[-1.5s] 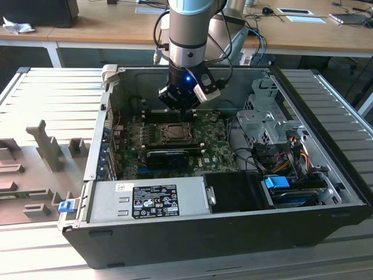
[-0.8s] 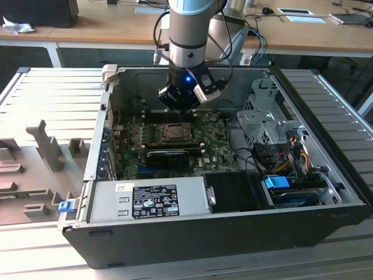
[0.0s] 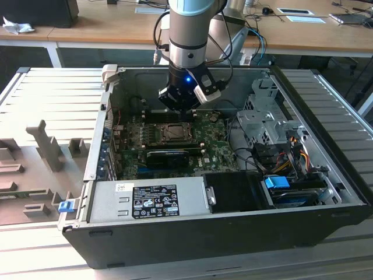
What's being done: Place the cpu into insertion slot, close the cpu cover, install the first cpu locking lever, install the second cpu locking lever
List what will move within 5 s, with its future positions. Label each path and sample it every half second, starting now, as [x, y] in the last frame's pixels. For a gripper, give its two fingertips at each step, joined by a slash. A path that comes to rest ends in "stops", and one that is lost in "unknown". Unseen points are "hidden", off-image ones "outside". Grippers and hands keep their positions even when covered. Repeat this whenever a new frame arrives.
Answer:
gripper: [184, 124]/[184, 124] [184, 124]/[184, 124] [184, 124]/[184, 124] [184, 125]/[184, 125] [185, 125]/[185, 125] [185, 127]/[185, 127] [185, 125]/[185, 125] [186, 128]/[186, 128] [187, 132]/[186, 132] [187, 135]/[187, 135] [188, 139]/[187, 139]

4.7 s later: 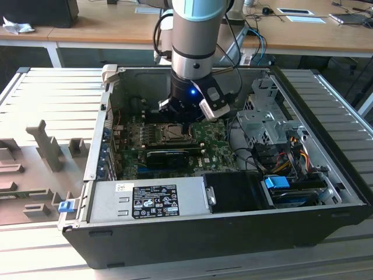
gripper: [187, 138]/[187, 138] [188, 141]/[188, 141] [187, 142]/[187, 142] [183, 142]/[183, 142] [183, 142]/[182, 142] [182, 142]/[182, 142] [181, 142]/[181, 142] [180, 142]/[180, 142] [179, 142]/[178, 142] [175, 143]/[175, 143] [174, 145]/[174, 145]

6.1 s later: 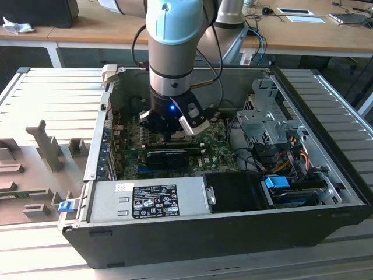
gripper: [170, 146]/[170, 146] [168, 146]/[167, 146] [167, 146]/[167, 146] [166, 149]/[166, 149] [164, 149]/[163, 149] [163, 148]/[163, 148] [163, 148]/[163, 148] [162, 147]/[162, 147] stops

